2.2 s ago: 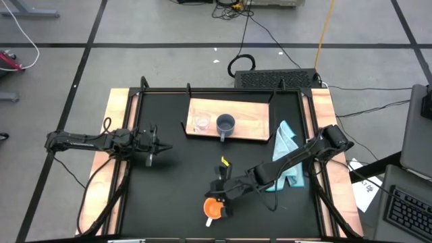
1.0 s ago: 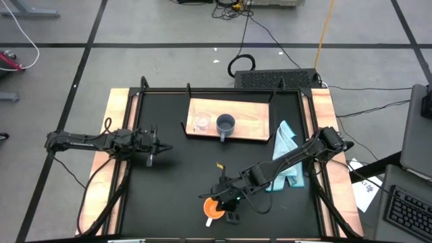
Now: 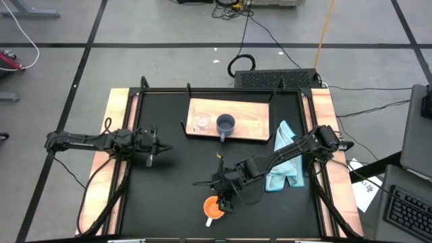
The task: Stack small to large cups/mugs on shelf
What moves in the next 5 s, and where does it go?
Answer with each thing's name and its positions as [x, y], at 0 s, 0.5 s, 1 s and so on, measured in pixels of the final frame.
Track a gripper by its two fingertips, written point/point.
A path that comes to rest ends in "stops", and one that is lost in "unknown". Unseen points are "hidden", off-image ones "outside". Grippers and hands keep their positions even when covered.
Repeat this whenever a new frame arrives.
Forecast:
orange mug with white handle: [213, 209] [213, 209] [213, 209] [213, 209] [213, 209] [214, 209] [216, 209] [217, 210] [216, 206] [222, 195] [232, 185]
right gripper: [213, 188]/[217, 201] [214, 189]/[216, 203] [214, 190]/[216, 203] [214, 190]/[215, 203] [215, 193]/[216, 203] [216, 194]/[217, 202] [217, 196]/[217, 201] [217, 197]/[217, 200] [216, 193]/[216, 196] [222, 182]/[223, 185] [232, 172]/[233, 175]

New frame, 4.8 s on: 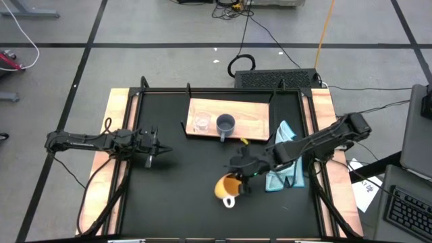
orange mug with white handle: [228, 188] [238, 181] [245, 178] [248, 168] [252, 155] [254, 147] [252, 141] [252, 134] [253, 129] stops
right gripper: [228, 175]/[229, 178] [238, 167]/[239, 170] [245, 166]/[246, 169] [250, 156]/[250, 159] [254, 142]/[254, 145] [254, 134]/[255, 137] [252, 129]/[252, 132] [251, 123]/[251, 126] [252, 118]/[252, 121] stops

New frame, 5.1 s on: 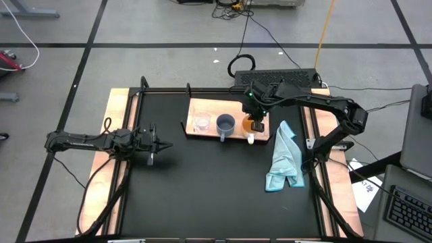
left gripper: [173, 144]/[173, 145] [173, 144]/[173, 145] [173, 144]/[173, 145] [173, 144]/[173, 145] [173, 144]/[173, 145] [173, 144]/[173, 145] [173, 144]/[173, 145] [173, 139]/[173, 141] [173, 135]/[173, 136] stops
right gripper: [249, 117]/[249, 120] [249, 118]/[249, 121] [248, 118]/[248, 121] [248, 117]/[248, 120] [248, 116]/[248, 119] [248, 117]/[248, 123] [247, 115]/[247, 126] [255, 118]/[255, 126] [262, 122]/[262, 127] [268, 126]/[268, 128] [270, 130]/[270, 133]

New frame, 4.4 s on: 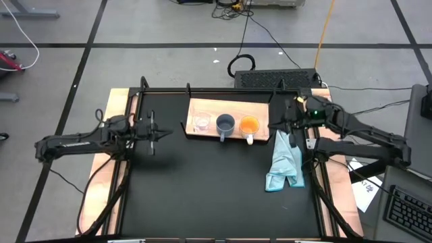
left gripper: [173, 131]/[173, 132] [171, 132]/[171, 134] [170, 134]/[170, 135] [169, 135]/[169, 137] [169, 138]/[169, 139] [169, 141]/[169, 142] stops
right gripper: [268, 125]/[268, 127] [270, 130]/[270, 132] [272, 134]/[272, 136] [273, 140]/[273, 142] [271, 149]/[271, 150] [270, 152]/[270, 154] stops

